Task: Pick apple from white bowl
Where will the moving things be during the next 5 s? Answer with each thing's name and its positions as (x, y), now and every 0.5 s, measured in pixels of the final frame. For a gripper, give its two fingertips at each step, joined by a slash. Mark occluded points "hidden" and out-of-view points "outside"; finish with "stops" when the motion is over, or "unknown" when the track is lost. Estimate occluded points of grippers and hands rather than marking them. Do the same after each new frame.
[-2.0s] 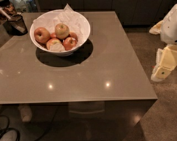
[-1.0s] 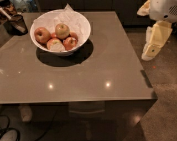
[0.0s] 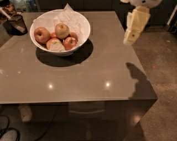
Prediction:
robot gripper: (127, 43)/(121, 1) (113, 35)/(107, 0) (107, 33)/(102, 0) (95, 26)/(91, 0) (86, 22)/(82, 0) (81, 21)/(77, 0) (72, 19)/(70, 0) (70, 21)/(67, 0) (68, 24)/(65, 0) (66, 25)/(63, 2) (64, 26)/(61, 3)

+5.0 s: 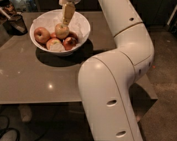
robot gripper: (64, 26)/(61, 3) (64, 27)/(60, 6) (64, 29)/(61, 9) (64, 31)/(61, 11) (64, 32)/(61, 13) (64, 34)/(61, 15) (64, 35)/(61, 17) (63, 36)/(61, 18) (62, 37)/(60, 19) (62, 38)/(60, 20) (61, 38)/(59, 25)

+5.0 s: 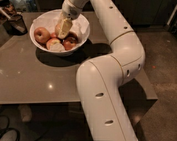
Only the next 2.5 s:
yellow-red apple: (62, 31) (62, 31) (62, 31) (58, 28) (55, 25) (53, 24)
robot gripper: (61, 38)/(59, 25) (61, 38)/(59, 25) (61, 38)/(59, 25) (57, 35)/(56, 22) (53, 32)/(53, 19) (51, 31)/(51, 17)

